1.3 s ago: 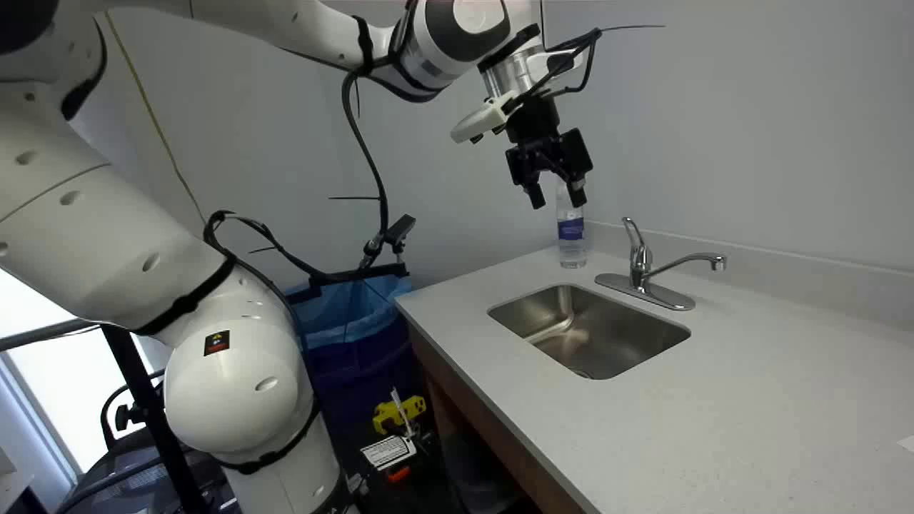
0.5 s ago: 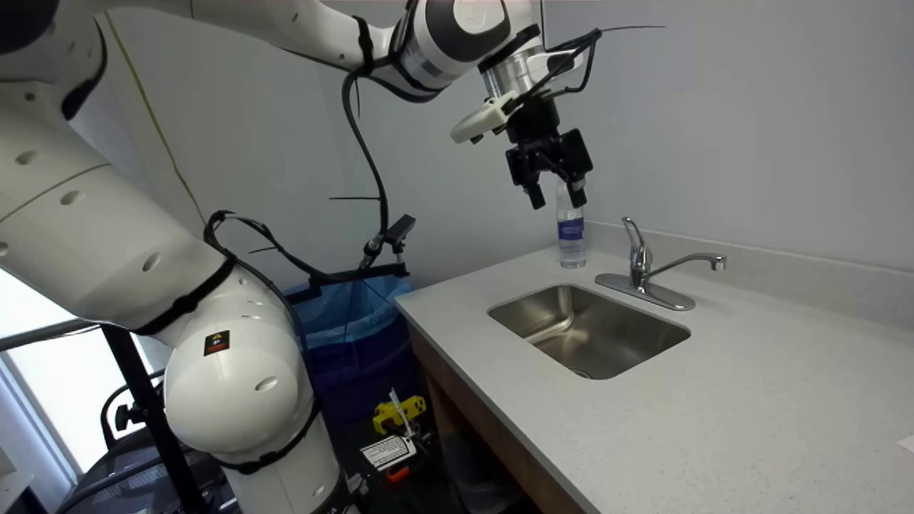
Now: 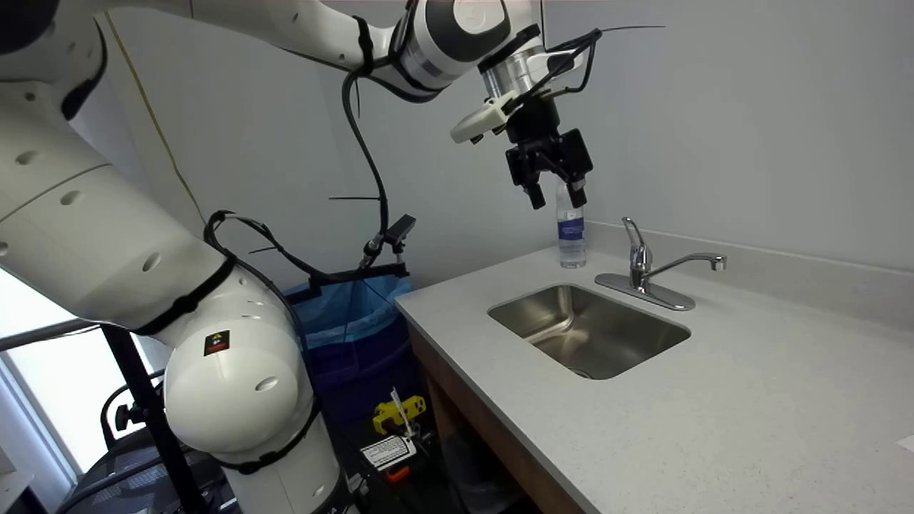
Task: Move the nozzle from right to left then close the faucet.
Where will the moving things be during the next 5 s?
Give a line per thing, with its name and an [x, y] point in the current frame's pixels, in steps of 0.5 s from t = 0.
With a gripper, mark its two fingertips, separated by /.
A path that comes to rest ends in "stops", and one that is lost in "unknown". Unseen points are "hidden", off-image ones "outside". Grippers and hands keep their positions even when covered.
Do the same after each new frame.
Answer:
gripper: [581, 205]/[543, 207] [581, 205]/[543, 207] [581, 205]/[543, 207] [581, 205]/[543, 207] [581, 205]/[543, 207] [596, 177]/[558, 182] [630, 159]/[591, 163] [654, 166]/[617, 167] [660, 166]/[623, 166] [661, 176]/[624, 176] [694, 209]/[654, 208]

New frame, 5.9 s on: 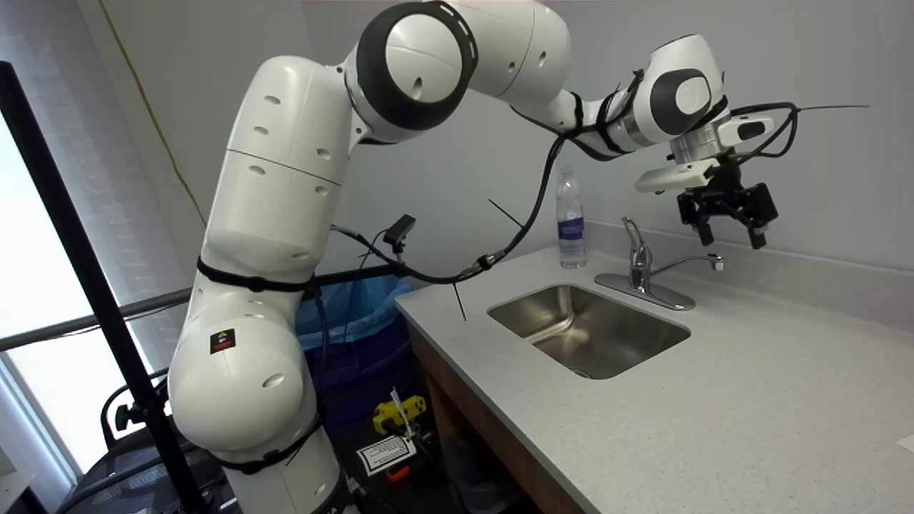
chrome faucet spout: [684, 264] [684, 264] [684, 264] [683, 264] [683, 264] [683, 264] [683, 264] [683, 264] [679, 265] [657, 268] [628, 270]
gripper: [759, 248]/[712, 246] [769, 255]/[722, 252] [768, 258]/[721, 254] [746, 256]/[701, 251] [699, 257]/[657, 251] [756, 245]/[707, 245] [773, 260]/[725, 259] [783, 252]/[737, 251] [760, 272]/[717, 269] [715, 276]/[674, 270] [676, 281]/[638, 274]

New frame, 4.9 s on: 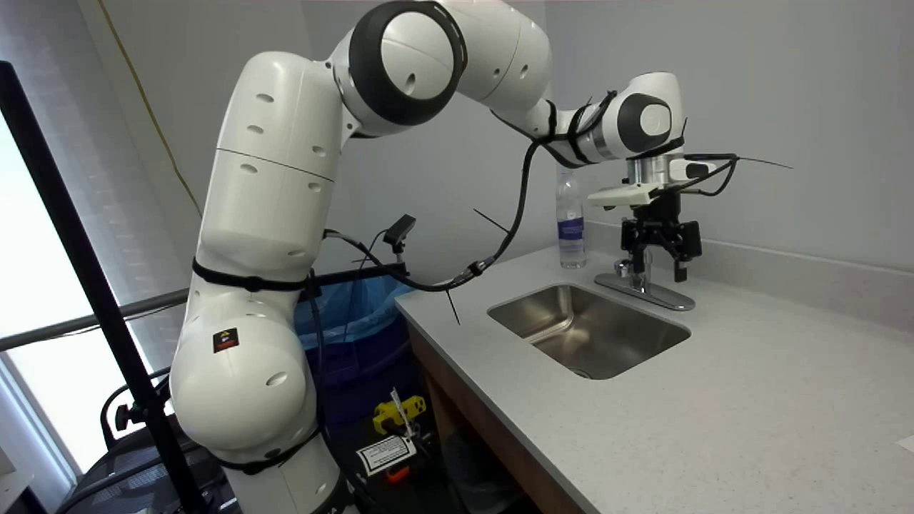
chrome faucet spout: [630, 270] [623, 270] [612, 267] stops
gripper: [680, 282]/[641, 275] [673, 281]/[634, 274] [654, 280]/[616, 274] [642, 278]/[604, 272] [641, 278]/[604, 272] [643, 272]/[605, 267] [647, 234]/[610, 233] [647, 213]/[632, 213] [648, 199]/[648, 199] [643, 213]/[642, 213] [634, 222]/[634, 222]

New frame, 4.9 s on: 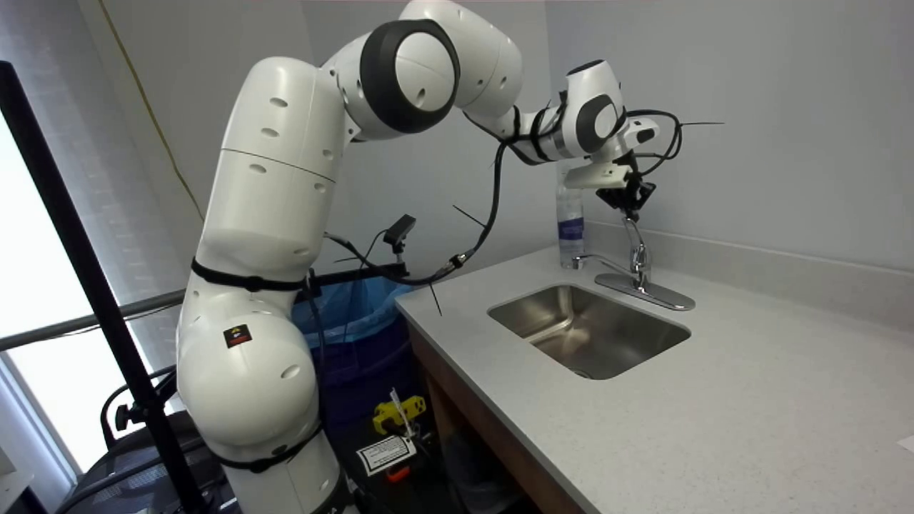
gripper: [635, 221]/[634, 221] [627, 230]/[627, 230] [607, 240]/[607, 240] [603, 239]/[603, 239] [602, 211]/[602, 211] [609, 192]/[601, 193] [623, 182]/[592, 183] [621, 179]/[582, 179] stops

